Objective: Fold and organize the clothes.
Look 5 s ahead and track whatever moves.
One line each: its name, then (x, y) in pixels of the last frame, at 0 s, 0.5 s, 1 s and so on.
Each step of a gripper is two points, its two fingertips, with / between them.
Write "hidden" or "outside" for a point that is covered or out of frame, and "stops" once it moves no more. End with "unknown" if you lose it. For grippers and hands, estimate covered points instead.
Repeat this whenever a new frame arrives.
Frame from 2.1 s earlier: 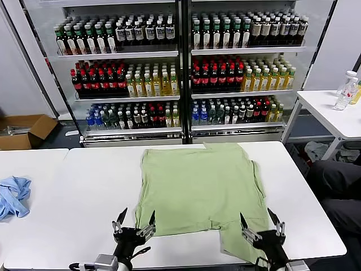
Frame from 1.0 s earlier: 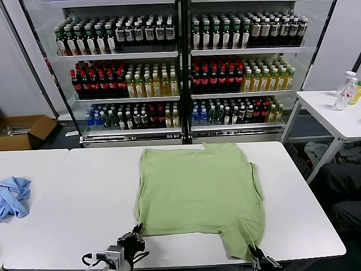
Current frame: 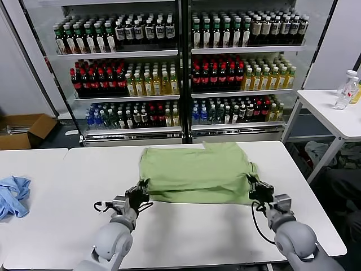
light green shirt: (200, 175) (200, 175) (200, 175) (197, 189) (194, 204) (193, 207) (193, 207) (193, 207) (193, 207) (193, 209) (191, 220)
robot's left gripper: (145, 178)/(149, 179) (134, 189)/(150, 190) (146, 197)/(151, 197) (138, 217)/(139, 217) (119, 221)/(130, 222) (116, 184)/(138, 185) (126, 177)/(142, 179) (135, 182)/(140, 182) (133, 173)/(134, 173) (132, 183)/(133, 183) (134, 203)/(137, 204)
robot's right gripper: (249, 173)/(243, 175) (265, 190)/(248, 193) (258, 203)/(253, 203) (257, 223)/(254, 224) (269, 200)/(254, 203) (251, 168)/(231, 170) (229, 163)/(214, 164) (221, 164)/(216, 165) (224, 154)/(223, 154) (241, 170)/(240, 170) (249, 198)/(244, 199)

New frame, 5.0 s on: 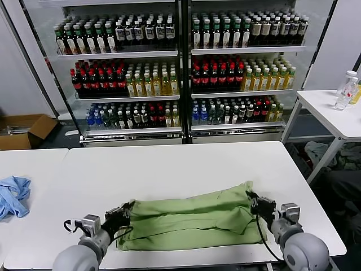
light green shirt: (191, 220) (191, 221) (185, 220) (169, 217) (119, 210) (145, 210) (148, 211) (148, 211) (148, 211) (113, 210) (91, 206)
robot's left gripper: (134, 203)/(137, 204) (116, 208)/(134, 209) (122, 218)/(133, 217) (99, 212)/(101, 212) (73, 180)/(75, 180) (159, 187)/(162, 186) (135, 192)/(150, 189) (112, 207)/(130, 203) (122, 209)/(127, 207) (89, 198)/(90, 197) (69, 174)/(71, 174)
robot's right gripper: (249, 198)/(244, 199) (257, 208)/(239, 211) (261, 210)/(238, 214) (263, 206)/(240, 209) (262, 204)/(239, 207) (264, 204)/(241, 207) (261, 204)/(239, 207) (262, 203)/(239, 206) (263, 203)/(240, 206) (264, 202)/(241, 204) (261, 198)/(237, 200)

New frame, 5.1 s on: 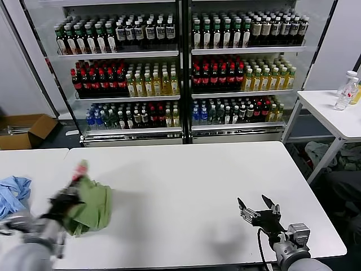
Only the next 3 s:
light green shirt: (87, 204) (159, 198) (175, 198) (175, 198) (184, 193) (199, 187) (200, 187)
robot's left gripper: (87, 178)/(89, 177) (189, 182)/(191, 182) (188, 169)/(203, 170) (130, 180)/(153, 177) (116, 186)/(140, 182) (116, 186)/(141, 184) (120, 187)/(146, 187)
robot's right gripper: (261, 197)/(238, 200) (265, 195)/(241, 197) (249, 192)/(226, 194) (214, 194)/(197, 195) (209, 187)/(203, 187) (235, 169)/(229, 171) (263, 175)/(241, 178)

